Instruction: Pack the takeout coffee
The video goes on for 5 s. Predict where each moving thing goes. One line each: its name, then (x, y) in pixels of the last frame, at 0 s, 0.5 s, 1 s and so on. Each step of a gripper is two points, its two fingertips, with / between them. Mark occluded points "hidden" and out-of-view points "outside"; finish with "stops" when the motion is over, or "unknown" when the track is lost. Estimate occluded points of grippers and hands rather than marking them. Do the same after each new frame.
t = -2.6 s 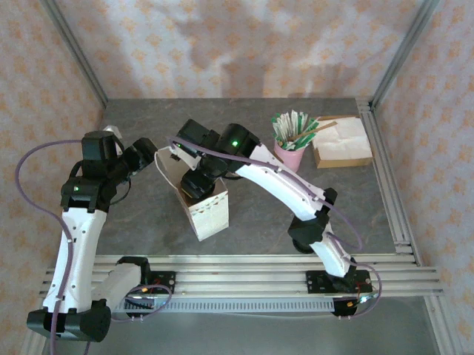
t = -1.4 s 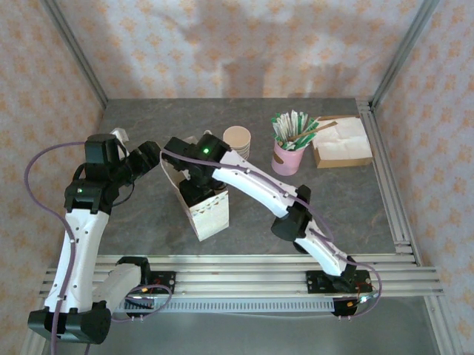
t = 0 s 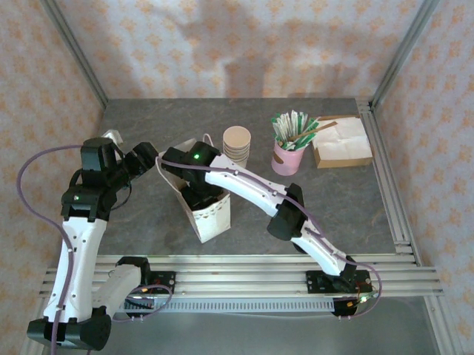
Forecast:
robot's right gripper: (197, 207)/(211, 198) (196, 207)/(211, 198) (197, 206)/(211, 198) (197, 206)/(211, 198) (197, 207)/(212, 200) (192, 210)/(215, 197) (196, 208)/(219, 196) (195, 202)/(220, 190) (193, 194)/(221, 181) (192, 183)/(221, 171) (191, 171)/(217, 162)

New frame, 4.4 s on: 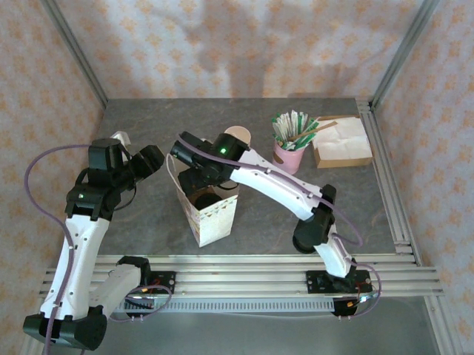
brown stir stick: (313, 131) (313, 131) (313, 131) (313, 131) (312, 131) (311, 131) (310, 131) (293, 125) (250, 126) (209, 160) (196, 171)
robot's right gripper: (191, 186)/(220, 174) (190, 173)/(217, 164) (204, 143)/(231, 135) (263, 124)/(292, 120) (321, 122)/(351, 132) (323, 118)/(342, 130) (324, 119)/(327, 121) (342, 103)/(343, 103) (277, 108)/(277, 108) (224, 144)/(224, 144) (190, 155)/(190, 155)

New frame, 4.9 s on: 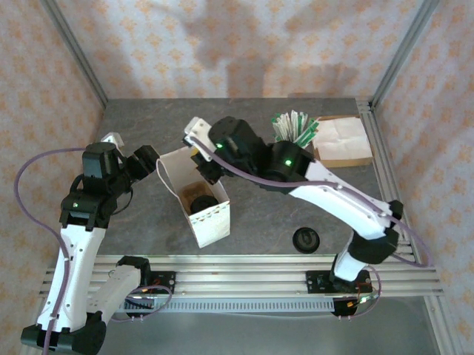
brown stir stick: (196, 164) (196, 192) hidden hidden hidden hidden hidden hidden hidden hidden hidden
white paper napkin: (342, 138) (342, 138) (342, 138) (342, 138) (342, 138) (342, 138) (342, 139) (340, 138) (339, 136) (344, 110) (281, 100)
robot's right gripper: (195, 153)/(195, 153) (180, 165)/(192, 150) (248, 109)/(265, 102) (350, 113)/(360, 119) (336, 129)/(344, 133) (337, 135)/(345, 138) (337, 142)/(342, 144) (339, 142)/(340, 143) (342, 137)/(342, 137) (358, 110)/(358, 110) (288, 101)/(288, 101)

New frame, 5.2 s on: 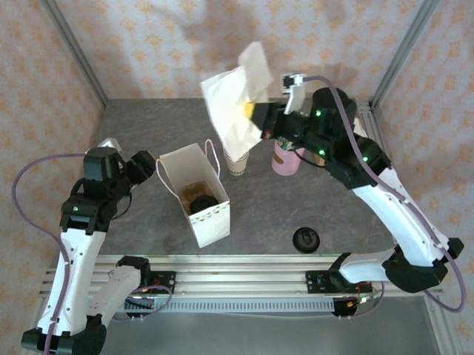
white patterned paper bag: (198, 195) (198, 195) (198, 195) (201, 196) (200, 195) (209, 193) (230, 190) (246, 187) (254, 184) (261, 180) (261, 180)
coffee cup with black lid: (204, 207) (204, 207) (204, 207) (206, 207) (205, 206) hidden hidden hidden hidden (263, 196) (263, 196)
white paper napkin: (237, 102) (167, 132) (175, 153) (193, 160) (191, 167) (197, 175) (217, 185) (234, 189) (249, 187) (264, 185) (264, 185)
robot's left gripper: (131, 170)/(148, 158) (131, 170)/(147, 158) (131, 170)/(147, 159) (132, 170)/(147, 159) (133, 170)/(147, 159) (133, 170)/(147, 159) (134, 171)/(148, 160) (138, 170)/(151, 160) (158, 170)/(171, 162) (142, 159)/(169, 149) (115, 171)/(142, 156)
robot's right gripper: (250, 106)/(250, 106) (175, 133)/(175, 133) (184, 154)/(184, 154) (201, 162)/(201, 162) (206, 173)/(206, 173) (201, 184)/(201, 183) (200, 183)/(211, 178) (199, 168)/(210, 163) (204, 162)/(219, 157) (290, 140)/(324, 137) (356, 155)/(385, 170)

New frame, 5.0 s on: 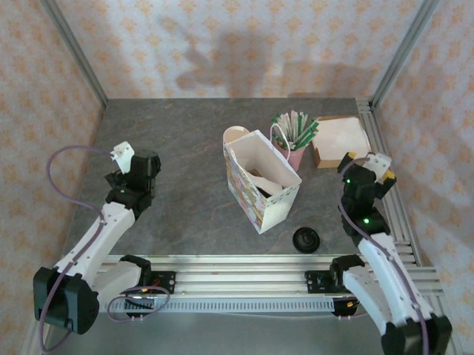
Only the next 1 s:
robot's left gripper: (115, 171)/(141, 156) (126, 179)/(153, 171) (139, 170)/(165, 166)
robot's right gripper: (356, 156)/(385, 171) (335, 171)/(359, 183) (328, 164)/(352, 173)

